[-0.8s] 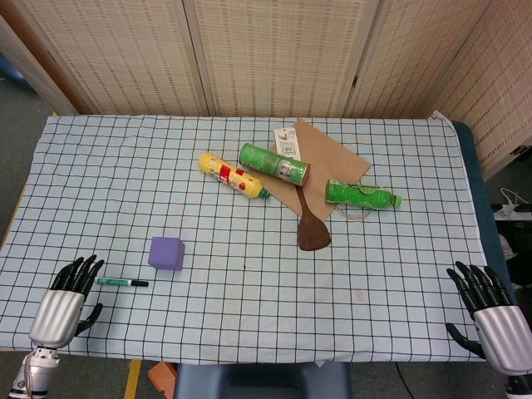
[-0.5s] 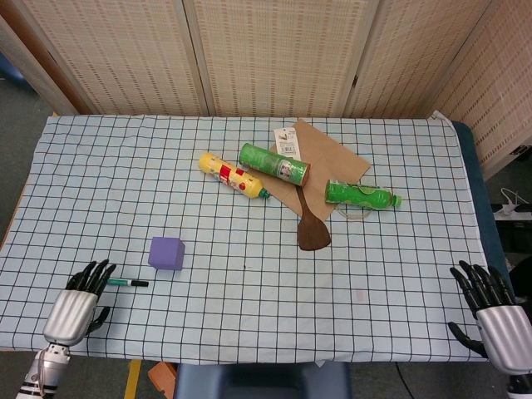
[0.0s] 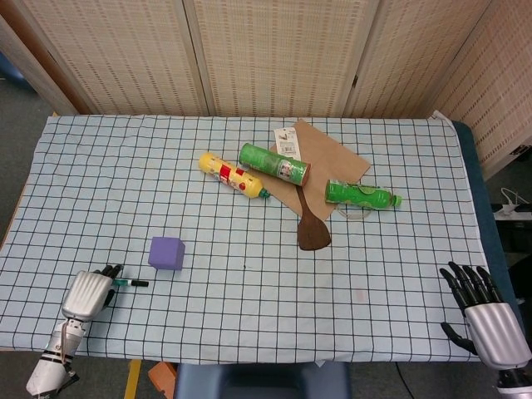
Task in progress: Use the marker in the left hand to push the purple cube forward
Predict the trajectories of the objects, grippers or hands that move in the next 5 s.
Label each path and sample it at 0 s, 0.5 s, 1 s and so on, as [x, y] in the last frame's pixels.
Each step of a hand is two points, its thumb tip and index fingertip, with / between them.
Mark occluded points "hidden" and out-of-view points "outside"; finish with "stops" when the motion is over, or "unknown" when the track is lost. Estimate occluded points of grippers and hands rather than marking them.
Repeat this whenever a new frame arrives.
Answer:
green and black marker: [122, 283] [122, 284] [121, 282] [118, 268] [108, 254] [132, 254] [161, 250] [180, 244] [196, 238] [220, 233] [238, 228]
purple cube: [166, 254] [166, 254] [166, 254] [166, 254] [167, 254] [174, 253] [200, 248] [219, 241] [234, 235] [256, 228] [271, 221]
left robot hand: [113, 290]/[121, 267] [114, 289]/[121, 269] [114, 286]/[120, 269] [109, 273]/[112, 258] [100, 259]/[104, 244] [125, 259]/[132, 243] [152, 254]/[160, 239] [171, 248]/[181, 233] [188, 242]/[197, 226] [212, 236]/[221, 221] [230, 232]/[241, 216]
right robot hand: [442, 323]/[441, 269] [442, 324]/[439, 270] [441, 324]/[438, 270] [441, 324]/[438, 270] [439, 324]/[435, 271] [438, 325]/[434, 271] [441, 326]/[438, 272] [445, 326]/[443, 271] [449, 323]/[448, 268] [460, 320]/[462, 264] [469, 317]/[475, 261]

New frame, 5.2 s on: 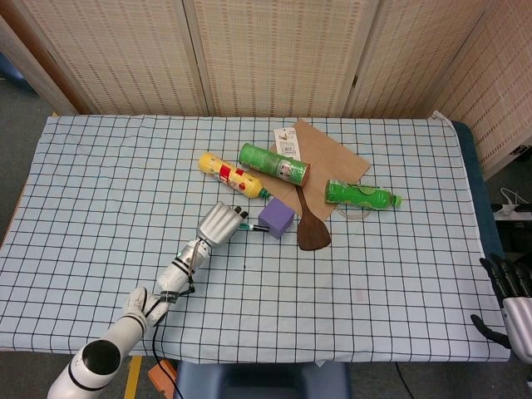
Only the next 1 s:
green and black marker: [244, 226] [230, 229] [176, 248]
left robot hand: [236, 230]/[247, 214] [223, 233]/[231, 217] [169, 253]/[175, 237]
right robot hand: [472, 315]/[480, 259] [469, 318]/[476, 262] [453, 323]/[454, 268]

